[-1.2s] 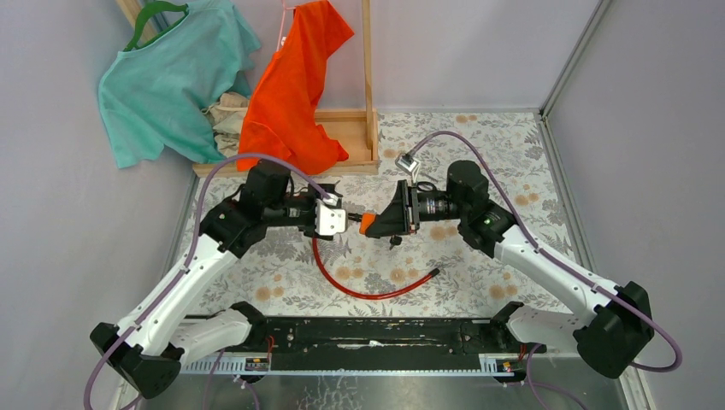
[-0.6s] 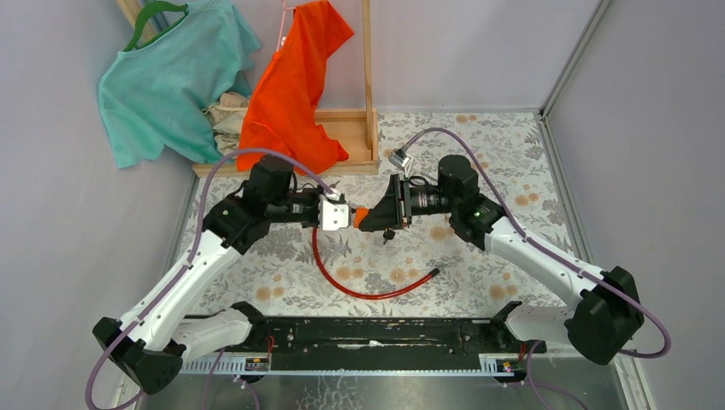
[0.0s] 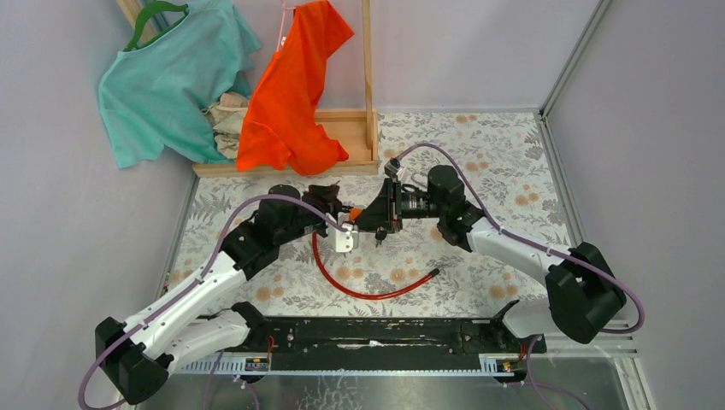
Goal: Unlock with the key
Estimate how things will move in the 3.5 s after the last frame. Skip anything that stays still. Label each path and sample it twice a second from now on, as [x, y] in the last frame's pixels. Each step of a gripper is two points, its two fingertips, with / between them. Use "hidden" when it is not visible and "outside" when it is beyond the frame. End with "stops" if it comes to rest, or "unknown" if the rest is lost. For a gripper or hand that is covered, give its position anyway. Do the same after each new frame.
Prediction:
orange padlock with black shackle: [352, 212] [368, 205] [369, 219] [370, 231] stops
bunch of black-headed keys: [379, 232] [391, 219] [390, 233] [388, 242] stops
robot's left gripper: [341, 188]/[341, 202] [320, 179]/[324, 215] [312, 183]/[321, 216] [309, 185]/[321, 217] [280, 170]/[305, 192] [273, 200]/[300, 210] [269, 194]/[296, 198] [266, 196]/[294, 200]
robot's right gripper: [353, 222]/[355, 226] [368, 212]/[372, 216] [370, 235]/[376, 237] [360, 231]/[381, 237] [386, 213]/[413, 213] [457, 181]/[489, 190] [497, 203]/[528, 216] [485, 199]/[515, 207]

